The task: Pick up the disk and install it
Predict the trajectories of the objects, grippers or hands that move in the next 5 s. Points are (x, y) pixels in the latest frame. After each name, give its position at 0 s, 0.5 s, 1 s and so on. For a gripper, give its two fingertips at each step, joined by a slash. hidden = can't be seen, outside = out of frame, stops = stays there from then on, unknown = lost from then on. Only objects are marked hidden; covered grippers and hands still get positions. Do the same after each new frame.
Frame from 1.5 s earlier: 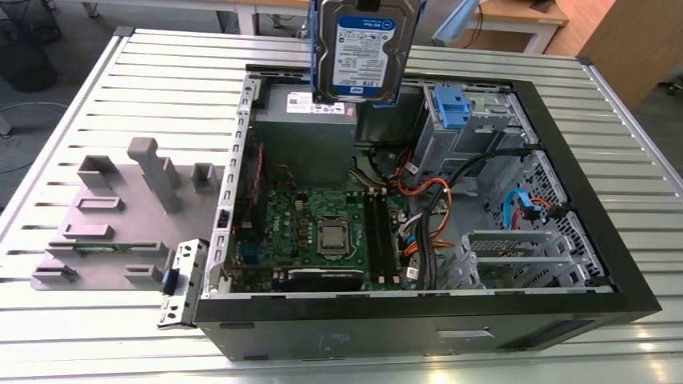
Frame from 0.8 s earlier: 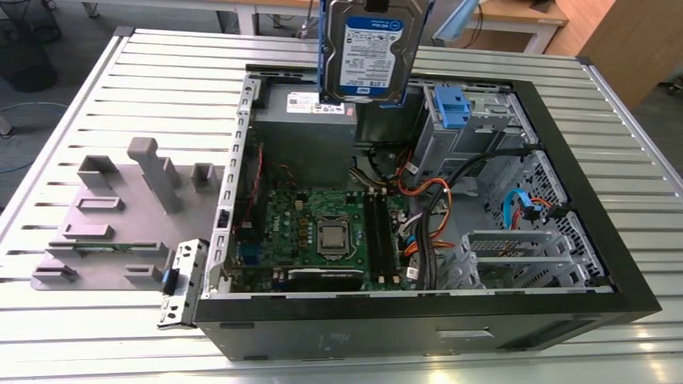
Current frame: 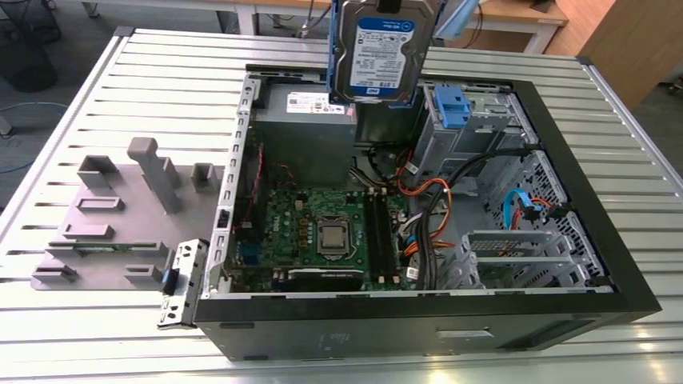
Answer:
hard drive in blue caddy: (383, 47) (384, 47) (385, 47) (386, 47) (387, 48) (388, 52) (390, 54) (391, 60) (392, 65) (394, 70) (395, 76)
black robot gripper: (388, 12)/(387, 5) (390, 12)/(389, 6) (391, 12)/(390, 6) (392, 13)/(391, 6) (393, 14)/(392, 8) (394, 18)/(393, 11) (395, 21)/(394, 15) (396, 27)/(395, 20) (398, 32)/(397, 26) (400, 38)/(399, 32) (402, 44)/(400, 38)

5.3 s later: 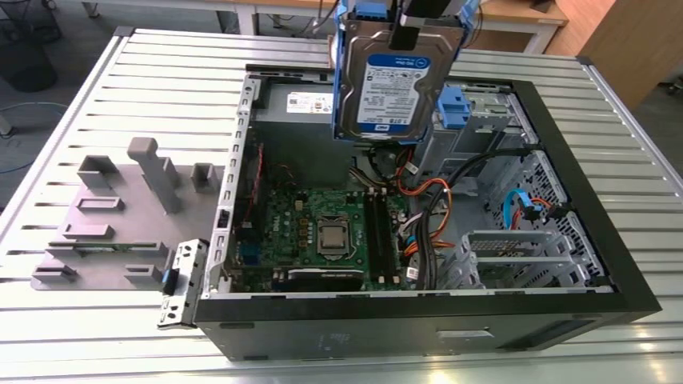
hard drive in blue caddy: (396, 80) (398, 86) (399, 93) (401, 99) (403, 108) (405, 116) (407, 124) (409, 133) (411, 139) stops
black robot gripper: (402, 48)/(401, 42) (404, 55)/(403, 49) (406, 63)/(404, 57) (408, 70)/(406, 64) (410, 80)/(408, 74) (413, 89)/(411, 83) (415, 99)/(413, 93) (418, 108)/(415, 102) (419, 116)/(417, 109) stops

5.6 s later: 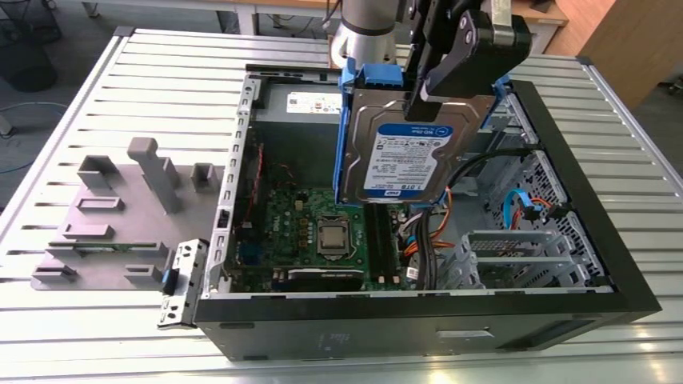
hard drive in blue caddy: (412, 142) (419, 142) (427, 143) (434, 144) (441, 144) (447, 145) (453, 145) (454, 148) (455, 150) (456, 152) (458, 156)
black robot gripper: (420, 119)/(418, 113) (429, 120)/(426, 113) (437, 120)/(435, 114) (446, 120)/(443, 114) (454, 121)/(451, 114) (461, 121)/(458, 115) (468, 122)/(465, 116) (469, 124)/(466, 118) (471, 126)/(467, 120) (472, 128)/(469, 122) (474, 132)/(471, 126)

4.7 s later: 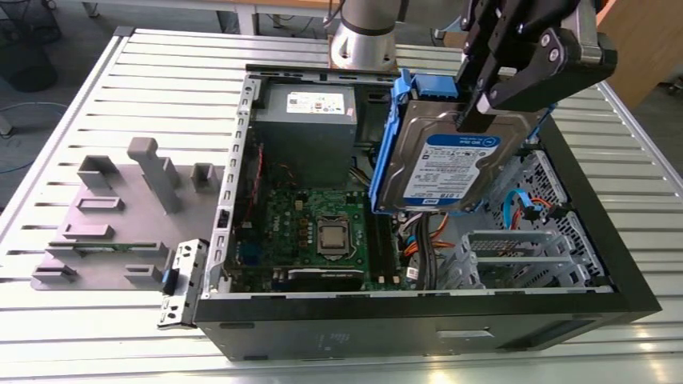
hard drive in blue caddy: (457, 153) (459, 158) (461, 164) (462, 165) (463, 165) (467, 166) (476, 166) (484, 166) (491, 166) stops
black robot gripper: (473, 129)/(470, 123) (475, 135)/(472, 129) (477, 142)/(474, 135) (478, 143)/(474, 137) (479, 144)/(475, 138) (483, 144)/(480, 138) (494, 145)/(491, 139) (505, 145)/(501, 139) (512, 145)/(507, 139) (515, 146)/(511, 140) (518, 146)/(513, 140)

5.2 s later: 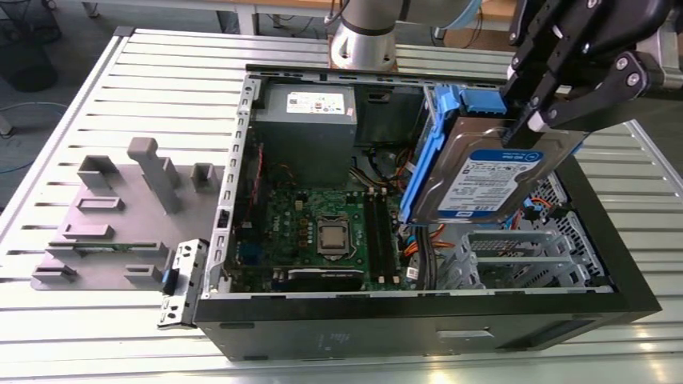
hard drive in blue caddy: (497, 167) (500, 167) (502, 167) (503, 167) (503, 167) (506, 168) (510, 169) (515, 173) (516, 179) (519, 185) (525, 190)
black robot gripper: (519, 146)/(514, 140) (522, 146)/(518, 140) (524, 146)/(520, 140) (525, 146)/(521, 140) (525, 146)/(521, 140) (529, 147)/(525, 140) (535, 148)/(530, 141) (539, 152)/(534, 146) (541, 159)/(537, 153) (544, 166)/(540, 159) (551, 171)/(547, 165)

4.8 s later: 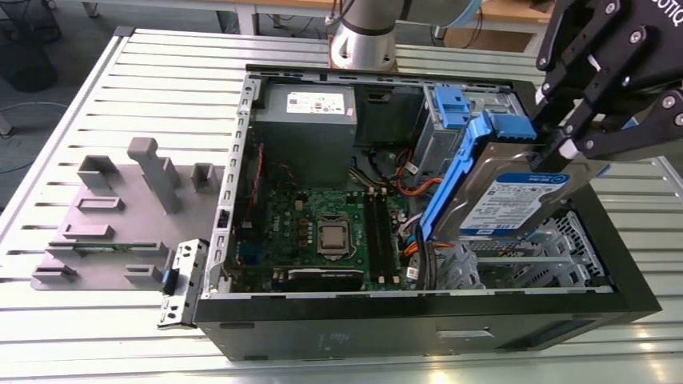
hard drive in blue caddy: (521, 189) (531, 191) (544, 194) (556, 195) (564, 198) (571, 200) (574, 201) (577, 202) stops
black robot gripper: (546, 170)/(542, 163) (559, 173)/(554, 167) (573, 176)/(568, 169) (587, 177)/(582, 170) (596, 180)/(591, 174) (604, 183)/(598, 177) (608, 185)/(602, 178) (611, 186)/(606, 180) stops

